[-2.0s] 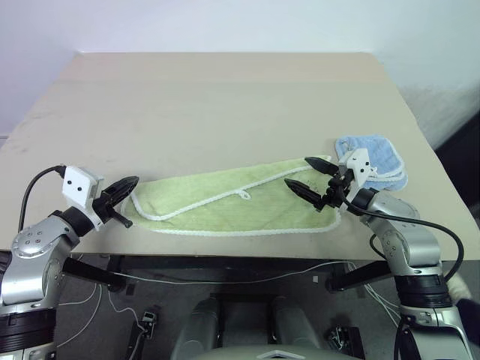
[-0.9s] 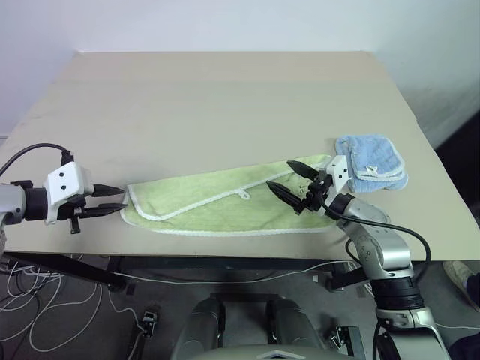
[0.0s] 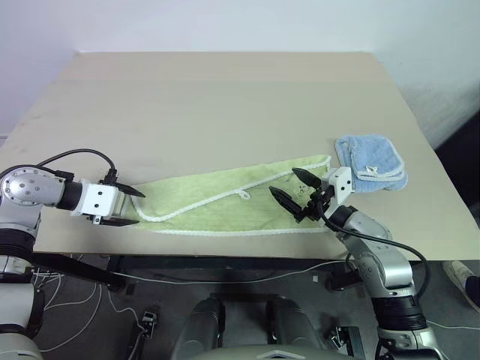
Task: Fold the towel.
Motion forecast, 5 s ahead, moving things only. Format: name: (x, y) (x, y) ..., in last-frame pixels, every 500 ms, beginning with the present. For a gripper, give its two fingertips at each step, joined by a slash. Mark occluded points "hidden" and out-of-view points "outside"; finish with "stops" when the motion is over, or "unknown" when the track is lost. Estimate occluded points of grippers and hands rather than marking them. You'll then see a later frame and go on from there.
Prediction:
green towel with white trim: (234, 200) (234, 200) (234, 200) (232, 198) (233, 200) (233, 200) (231, 199) (227, 122) (216, 142) (218, 200) (217, 189)
left gripper: (145, 196)/(139, 222) (153, 195)/(145, 220) (147, 187)/(145, 200) (141, 177)/(143, 183) (144, 193)/(145, 200) (143, 200)/(145, 205) (142, 189)/(144, 193) (116, 79)/(119, 82) (103, 141)/(105, 144) (103, 223)/(107, 226) (102, 199)/(105, 202)
right gripper: (292, 169)/(269, 187) (291, 169)/(269, 187) (292, 168)/(270, 187) (304, 157)/(282, 181) (323, 142)/(313, 172) (321, 146)/(321, 169) (320, 155)/(323, 158) (341, 71)/(342, 77) (341, 137)/(341, 142) (324, 231)/(321, 238) (339, 196)/(337, 202)

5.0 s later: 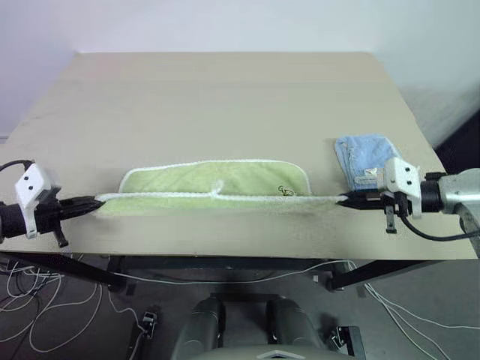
green towel with white trim: (217, 189) (215, 185) (215, 182) (215, 182) (215, 182) (212, 182) (211, 182) (217, 180) (236, 179) (225, 183) (215, 183)
left gripper: (102, 199)/(105, 202) (114, 175)/(117, 178) (122, 165)/(128, 171) (120, 158)/(134, 174) (118, 151)/(139, 177) (158, 164)/(173, 193) (165, 166)/(179, 196) (166, 166)/(180, 196) (166, 167)/(181, 196) (172, 168)/(187, 197) (166, 168)/(184, 194)
right gripper: (339, 196)/(337, 202) (321, 169)/(319, 174) (313, 163)/(310, 167) (312, 170)/(310, 170) (312, 176)/(309, 173) (294, 205)/(286, 186) (295, 202)/(291, 177) (312, 187)/(310, 182) (333, 172)/(331, 168) (282, 169)/(281, 171) (247, 168)/(243, 174)

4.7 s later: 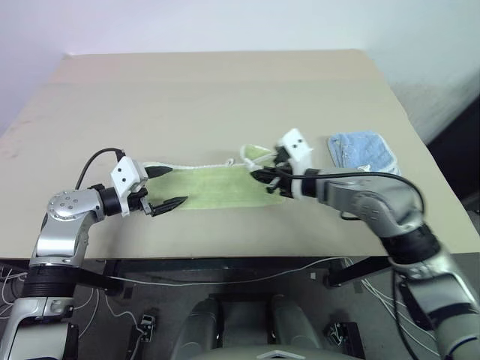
green towel with white trim: (219, 183) (212, 184) (206, 184) (203, 184) (204, 184) (206, 183) (207, 182) (206, 180) (205, 177) (208, 179) (208, 182)
left gripper: (173, 169)/(188, 197) (162, 167)/(180, 191) (150, 166)/(173, 185) (138, 186)/(160, 191) (135, 211)/(150, 200) (138, 201)/(145, 189) (150, 180)/(152, 176) (173, 172)/(175, 169) (195, 164)/(198, 163) (224, 178)/(229, 182) (219, 182)/(235, 194)
right gripper: (252, 172)/(251, 174) (244, 165)/(238, 174) (236, 158)/(225, 174) (230, 166)/(224, 176) (226, 174)/(225, 177) (231, 161)/(230, 164) (235, 161)/(234, 164) (239, 162)/(238, 165) (243, 163)/(242, 166) (248, 163)/(247, 166) (250, 163)/(249, 166)

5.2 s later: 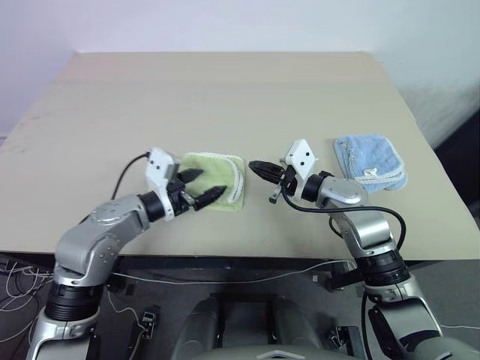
green towel with white trim: (208, 182) (207, 183) (207, 183) (207, 183) (211, 183) (217, 184) (171, 157) (111, 124) (70, 156) (66, 163) (77, 157)
left gripper: (204, 171)/(227, 187) (201, 176)/(208, 182) (181, 159)/(184, 161) (174, 168)/(177, 168) (187, 177)/(190, 177) (204, 184)/(207, 184) (159, 158)/(161, 156) (98, 123)/(101, 119) (55, 166)/(58, 160) (48, 179)/(60, 164) (54, 179)/(80, 166)
right gripper: (249, 163)/(248, 166) (225, 180)/(224, 183) (225, 183)/(224, 186) (231, 178)/(230, 181) (232, 176)/(231, 179) (233, 176)/(232, 179) (236, 173)/(235, 176) (239, 169)/(239, 172) (237, 170)/(236, 173) (241, 173)/(240, 176) (245, 171)/(245, 173)

